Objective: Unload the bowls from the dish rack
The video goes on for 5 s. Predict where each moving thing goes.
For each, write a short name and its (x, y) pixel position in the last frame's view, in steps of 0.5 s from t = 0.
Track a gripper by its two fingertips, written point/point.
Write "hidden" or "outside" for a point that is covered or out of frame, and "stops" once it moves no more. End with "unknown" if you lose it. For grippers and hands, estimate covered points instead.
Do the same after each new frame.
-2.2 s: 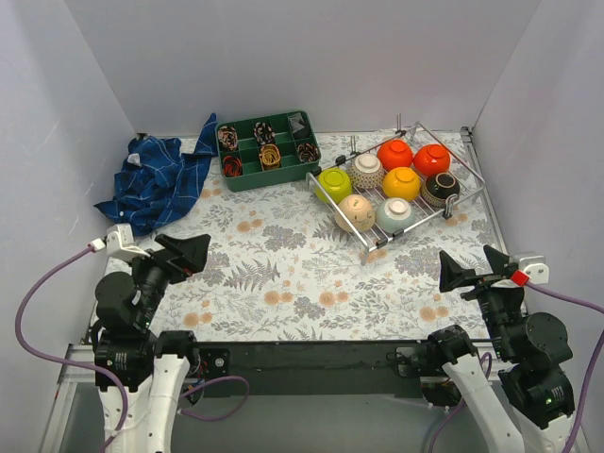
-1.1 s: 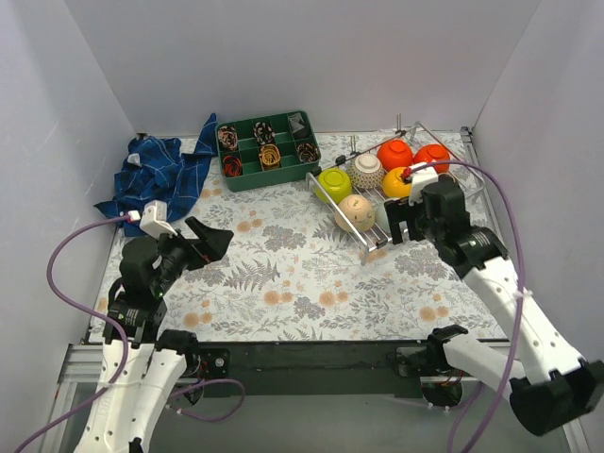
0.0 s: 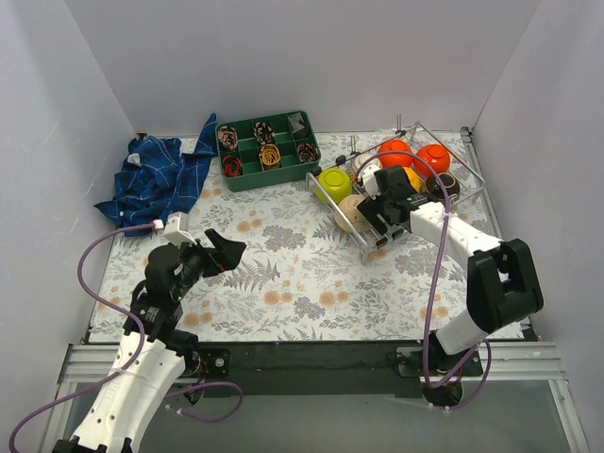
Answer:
pale green bowl: hidden hidden hidden hidden hidden (395, 209) hidden hidden (351, 182) (323, 201) (307, 219)
robot's left gripper: (218, 249)/(244, 243) (219, 246)/(245, 241) (220, 245)/(247, 242) (221, 246)/(247, 242) (221, 246)/(247, 242) (221, 246)/(247, 242) (221, 246)/(247, 243) (225, 248)/(251, 245) (243, 229)/(266, 227) (272, 213)/(292, 211) (293, 218)/(301, 216)
robot's right gripper: (384, 222)/(407, 201) (387, 216)/(412, 197) (383, 217)/(405, 196) (385, 221)/(405, 199) (387, 220)/(404, 200) (386, 221)/(402, 202) (384, 220)/(401, 201) (388, 210)/(409, 195) (353, 191)/(378, 179) (318, 219)/(331, 213) (315, 219)/(322, 215)

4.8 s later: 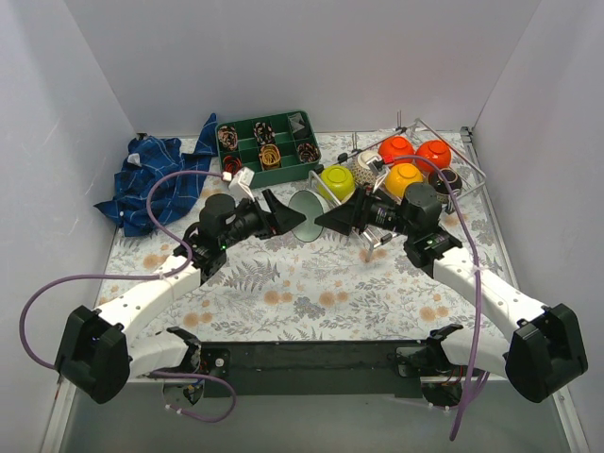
pale green bowl: (308, 215) (307, 225) (250, 216) (226, 211) stops
robot's left gripper: (288, 219)/(304, 216) (296, 222)/(297, 222) (233, 223)/(236, 222) (206, 223)/(208, 222) (205, 220)/(214, 213) (194, 209)/(221, 193) (226, 225)/(254, 220) (228, 248)/(255, 243) stops
robot's right gripper: (315, 218)/(323, 213) (316, 225)/(323, 222) (334, 216)/(358, 211) (349, 226)/(377, 220) (350, 228)/(379, 222) (371, 209)/(400, 213) (366, 199)/(387, 212) (361, 198)/(379, 213) (365, 200)/(383, 213) (362, 201)/(378, 214) (361, 201)/(376, 214)

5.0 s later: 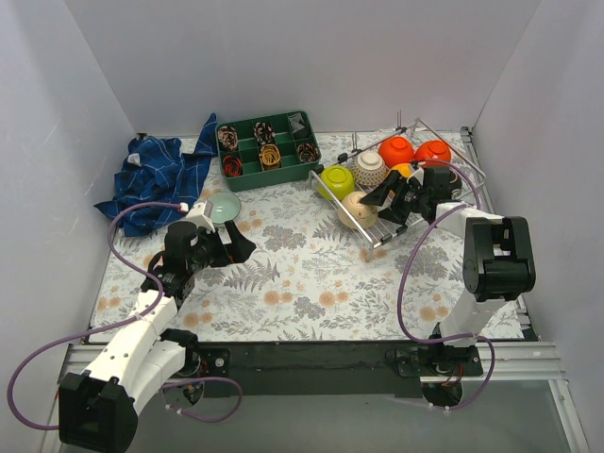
beige bowl: (358, 210) (361, 211) (367, 212) (370, 212) (372, 209) (376, 204) (380, 207) (376, 208) hidden hidden (300, 233)
robot's left gripper: (227, 248)/(254, 244) (227, 248)/(254, 244) (227, 248)/(254, 244) (228, 248)/(255, 245) (228, 248)/(255, 245) (229, 249)/(255, 245) (231, 246)/(257, 238) (229, 248)/(255, 238) (227, 252)/(254, 241) (226, 246)/(254, 232) (216, 228)/(244, 211)
robot's right gripper: (361, 201)/(376, 214) (364, 202)/(380, 213) (368, 201)/(386, 209) (370, 200)/(389, 207) (375, 194)/(393, 200) (377, 191)/(396, 196) (376, 195)/(398, 194) (366, 200)/(390, 190) (353, 202)/(375, 182) (306, 221)/(315, 196) (289, 246)/(286, 230)

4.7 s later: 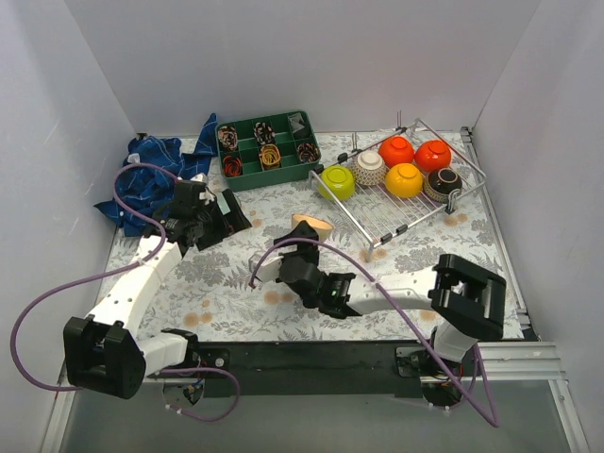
beige bowl: (311, 228) (289, 238) (279, 238) (276, 238) (269, 214) (266, 193) (269, 197) stops
robot's left gripper: (221, 239)/(249, 224) (227, 224)/(253, 207) (249, 239)/(271, 224) (262, 248)/(264, 247) (256, 226)/(259, 225) (250, 201)/(253, 200) (254, 207)/(256, 207) (250, 209)/(262, 206) (238, 197)/(267, 188) (220, 242)/(250, 233) (216, 251)/(246, 242)
robot's right gripper: (301, 243)/(301, 221) (286, 254)/(276, 242) (276, 256)/(265, 245) (274, 257)/(261, 248) (279, 256)/(271, 245) (289, 270)/(299, 245) (309, 275)/(333, 250) (334, 257)/(364, 242) (367, 222)/(400, 213) (389, 187)/(419, 173) (387, 195)/(407, 174)

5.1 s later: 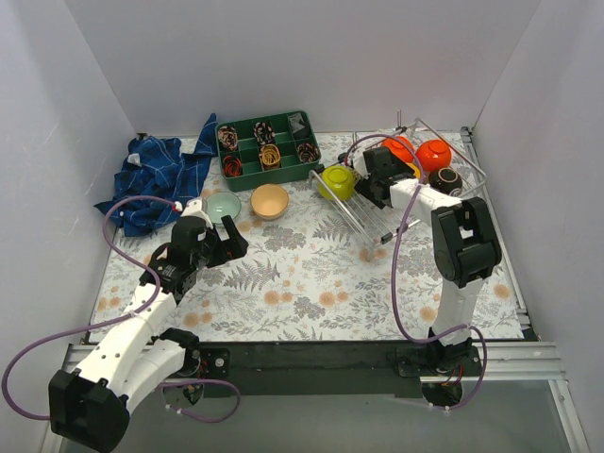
yellow-orange bowl: (404, 179) (403, 179) (404, 178) (404, 178) (403, 178) (401, 179) hidden (340, 197) (326, 204) (309, 213) (294, 217)
robot's left gripper: (216, 251)/(246, 242) (216, 252)/(246, 242) (216, 252)/(247, 243) (216, 254)/(246, 245) (215, 254)/(246, 245) (214, 251)/(245, 242) (216, 247)/(246, 238) (238, 223)/(266, 218) (265, 211)/(289, 208) (289, 214)/(305, 211) (290, 219)/(292, 219)
robot's right gripper: (387, 195)/(406, 173) (388, 192)/(405, 169) (391, 185)/(409, 162) (389, 188)/(407, 166) (391, 188)/(408, 167) (388, 186)/(398, 173) (382, 185)/(399, 171) (354, 182)/(375, 173) (323, 204)/(334, 202) (321, 204)/(325, 205) (320, 212)/(326, 214)

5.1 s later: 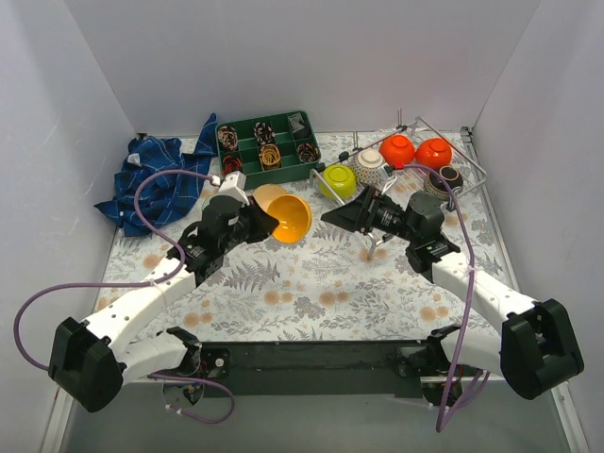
yellow-orange bowl: (289, 218) (242, 239) (228, 245) stops
lime green bowl: (338, 182) (338, 182) (338, 182) (338, 182) (338, 182) (338, 182) (338, 182) (344, 183) (353, 182) (342, 189) (319, 222)
robot's left gripper: (275, 221)/(278, 221) (224, 248)/(227, 247) (207, 260)/(215, 256) (199, 252)/(228, 235) (195, 240)/(225, 223) (195, 242)/(225, 225) (194, 243)/(225, 226) (194, 243)/(225, 226) (196, 243)/(226, 226) (213, 233)/(241, 218) (230, 224)/(258, 209)
robot's right gripper: (322, 214)/(331, 215) (336, 219)/(358, 216) (349, 228)/(375, 223) (347, 194)/(376, 193) (343, 178)/(364, 196) (339, 175)/(352, 198) (339, 177)/(348, 195) (348, 182)/(356, 198) (358, 181)/(371, 194) (340, 198)/(362, 190) (317, 234)/(328, 218)

